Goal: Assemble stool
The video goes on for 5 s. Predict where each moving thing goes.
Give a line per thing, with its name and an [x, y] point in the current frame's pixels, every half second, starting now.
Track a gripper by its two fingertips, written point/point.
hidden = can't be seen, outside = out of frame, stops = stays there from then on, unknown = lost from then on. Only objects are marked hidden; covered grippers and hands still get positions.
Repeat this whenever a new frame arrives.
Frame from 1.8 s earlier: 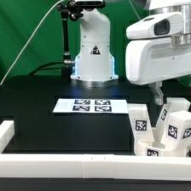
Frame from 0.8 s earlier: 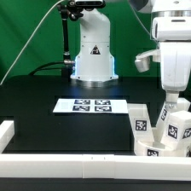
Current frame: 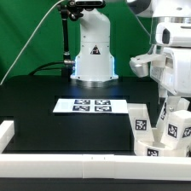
white stool leg with tags: [170, 118] [169, 119] [167, 119] [167, 120] [167, 120] [167, 120] [168, 119] [171, 119] [173, 118] stops
gripper: [170, 112]/[165, 107] [166, 112]/[165, 107] [160, 112]/[168, 107] [157, 111]/[170, 108] [157, 111]/[174, 110] [158, 110]/[176, 111] [163, 109]/[180, 111] [170, 108]/[184, 111] [174, 107]/[185, 111] [169, 96]/outside [166, 95]/outside

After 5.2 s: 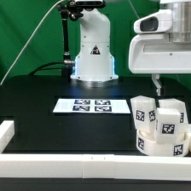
white stool leg with tags: [174, 118] [174, 118] [174, 118] [174, 118] [174, 118] [174, 118] [174, 118] [174, 118] [175, 118] [176, 118] [178, 118]
gripper: [166, 95]/outside [168, 98]/outside [174, 100]/outside [183, 102]/[189, 95] [187, 104]/[180, 97] [189, 107]/[171, 100] [183, 109]/[171, 104] [181, 109]/[172, 105] [174, 109]/[177, 104] [173, 108]/[181, 105] [170, 107]/[186, 106]

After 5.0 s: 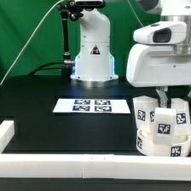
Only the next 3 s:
round white stool seat with attached legs: [163, 141] [163, 141] [163, 141] [162, 139] [161, 138] [160, 137] [160, 137]
gripper: [170, 107]/[186, 106] [172, 106]/[189, 107] [174, 105]/outside [177, 103]/[189, 106] [182, 103]/[189, 107] [184, 103]/[189, 108] [183, 102]/[189, 109]

